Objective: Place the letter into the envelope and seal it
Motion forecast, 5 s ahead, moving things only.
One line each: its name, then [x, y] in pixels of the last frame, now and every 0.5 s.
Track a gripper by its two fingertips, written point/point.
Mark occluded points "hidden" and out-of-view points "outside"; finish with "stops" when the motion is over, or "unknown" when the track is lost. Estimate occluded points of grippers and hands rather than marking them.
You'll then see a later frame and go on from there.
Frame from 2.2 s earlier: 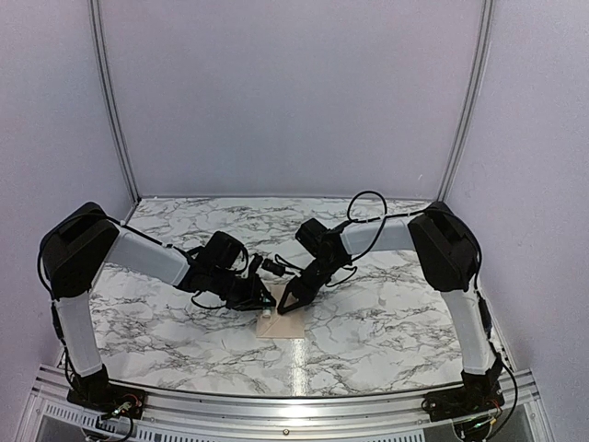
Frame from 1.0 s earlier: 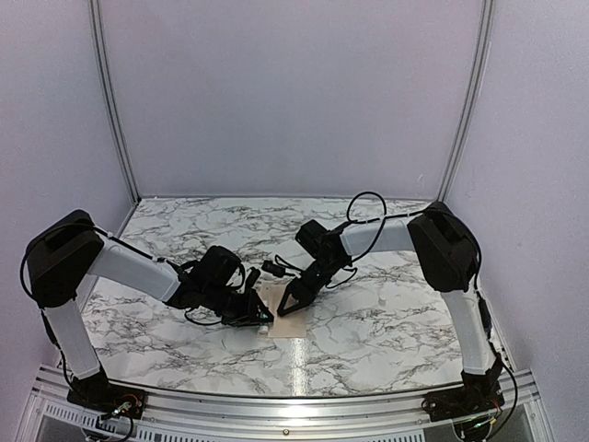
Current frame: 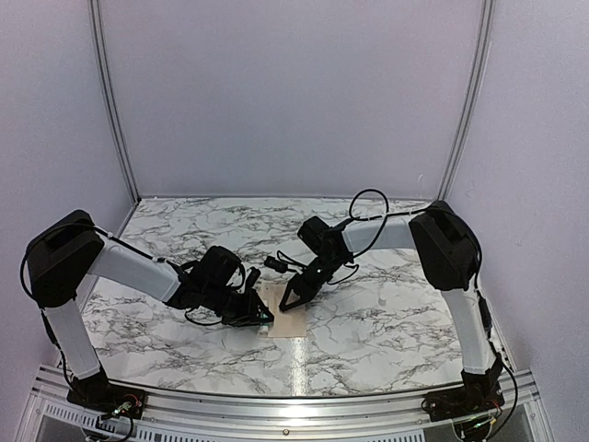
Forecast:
green and white glue stick: [263, 320] [260, 289] [258, 268] [262, 287] [264, 272] [275, 203] [286, 189] [292, 190] stops
robot's left gripper: [267, 321]/[271, 320] [267, 317]/[271, 316] [261, 265]/[265, 264] [263, 289]/[267, 287] [264, 287]/[268, 285] [273, 185]/[276, 183] [303, 199]/[306, 200] [300, 189]/[302, 190] [300, 186]/[302, 187] [303, 191]/[305, 192] [298, 186]/[301, 187]
robot's right gripper: [283, 308]/[283, 307] [284, 306]/[284, 305] [302, 261]/[302, 260] [319, 259]/[320, 256] [320, 261]/[321, 258] [331, 197]/[347, 171] [315, 220]/[316, 207] [304, 231]/[294, 219] [300, 222]/[292, 213] [298, 218]/[293, 214] [291, 210]/[291, 209]

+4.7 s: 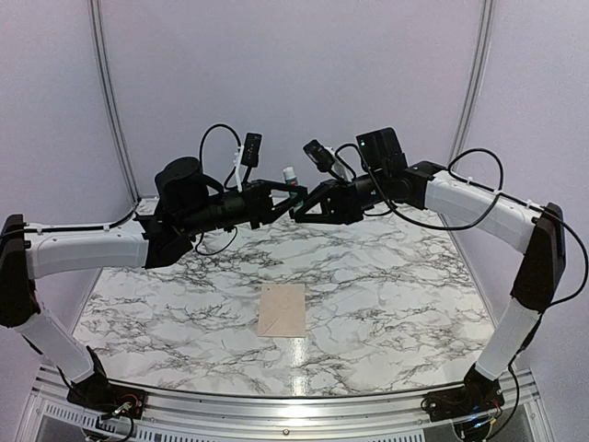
green and white glue stick: [294, 191] [294, 188] [297, 188] [301, 189] [306, 190] [306, 188] [305, 185] [304, 181] stops
robot's left gripper: [303, 191]/[305, 192] [297, 184]/[301, 183] [305, 178]/[308, 178] [314, 191]/[316, 192] [315, 191]/[316, 192] [307, 182]/[311, 182] [298, 175]/[303, 174] [311, 179]/[313, 181] [313, 180]/[314, 181] [310, 174]/[313, 175] [304, 176]/[309, 176]
robot's right gripper: [295, 218]/[294, 217] [295, 203]/[298, 201] [335, 199]/[338, 189] [313, 227]/[304, 220] [309, 222]/[304, 219] [303, 208]/[303, 206] [328, 183]/[336, 175] [325, 208]/[320, 201] [308, 211]/[303, 207] [303, 202]/[302, 200] [308, 201]/[317, 194]

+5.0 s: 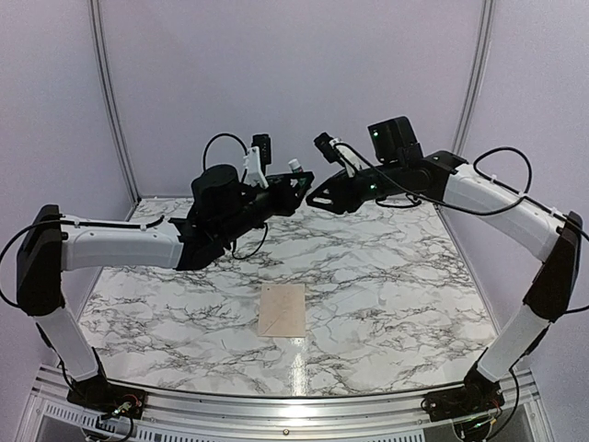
green and white glue stick: [301, 181] [300, 175] [302, 176] [298, 174] [294, 171] [295, 184] [302, 196] [309, 198] [314, 199] [317, 192] [318, 189]
robot's left gripper: [304, 176]/[309, 176] [306, 172]/[309, 173] [310, 176]/[312, 178] [311, 177]/[312, 178] [300, 170]/[303, 169] [298, 183]/[302, 183] [311, 204]/[313, 205] [319, 199]/[321, 201] [321, 200]/[323, 202] [318, 195]/[326, 200] [323, 201]/[326, 203]
robot's right gripper: [308, 201]/[317, 194] [336, 194]/[333, 187] [313, 203]/[306, 198] [308, 198]/[307, 197] [299, 189]/[302, 187] [332, 178]/[339, 168] [318, 172]/[317, 163] [304, 182]/[301, 178] [301, 185]/[300, 184] [308, 171]/[307, 171] [309, 174]/[308, 173]

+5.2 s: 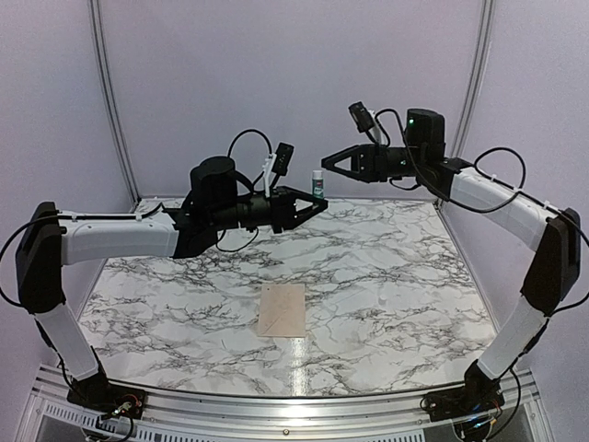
green and white glue stick: [318, 189] [298, 227] [289, 246] [289, 246] [290, 248] [290, 250] [293, 260] [298, 271] stops
small translucent glue cap: [382, 300] [382, 300] [382, 300] [382, 300] [382, 300] [379, 294] [362, 256] [334, 230] [322, 248] [316, 254] [314, 255]
robot's left gripper: [322, 203]/[325, 205] [300, 240]/[303, 241] [289, 256]/[294, 257] [290, 257]/[294, 258] [290, 258]/[294, 260] [291, 260]/[294, 261] [290, 271]/[294, 273] [290, 280]/[293, 285] stops
robot's right gripper: [329, 165]/[326, 164] [390, 201]/[395, 192] [388, 289]/[391, 274] [386, 301]/[388, 288] [383, 301]/[384, 292] [382, 299]/[382, 296] [360, 248]/[361, 246] [334, 236]/[333, 234] [324, 252]/[323, 251] [317, 255]/[316, 254] [316, 255]/[315, 254]

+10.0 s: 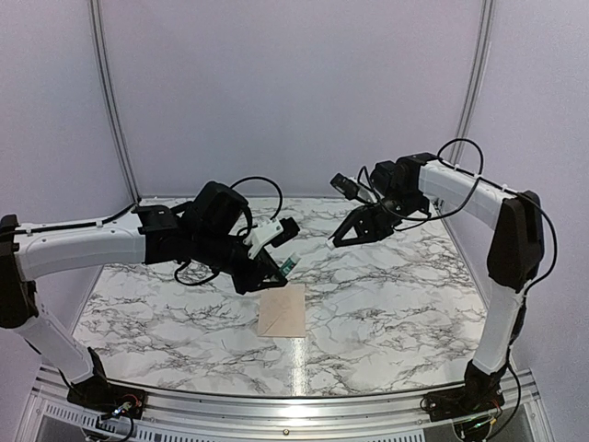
green and white glue stick: [287, 267] [297, 263] [302, 263] [304, 265] [305, 267] [306, 268] [307, 269] [309, 269] [311, 267] stops
small translucent glue cap: [331, 243] [322, 250] [319, 250] [318, 250] [318, 250] [318, 253] [319, 255] [320, 254] [321, 252] stops
robot's left gripper: [282, 277]/[284, 283] [295, 270]/[297, 276] [299, 274]/[301, 280] [299, 275]/[301, 281] [299, 276]/[302, 282] [299, 277]/[301, 283] [300, 279]/[302, 286] [304, 277]/[306, 282] stops
robot's right gripper: [335, 244]/[333, 244] [325, 254]/[321, 253] [325, 250]/[321, 249] [326, 245]/[323, 244] [324, 248]/[321, 248] [323, 250]/[319, 249] [324, 254]/[320, 254] [327, 251]/[323, 250] [326, 252]/[323, 250] [322, 250]/[321, 248] [318, 252]/[318, 251]

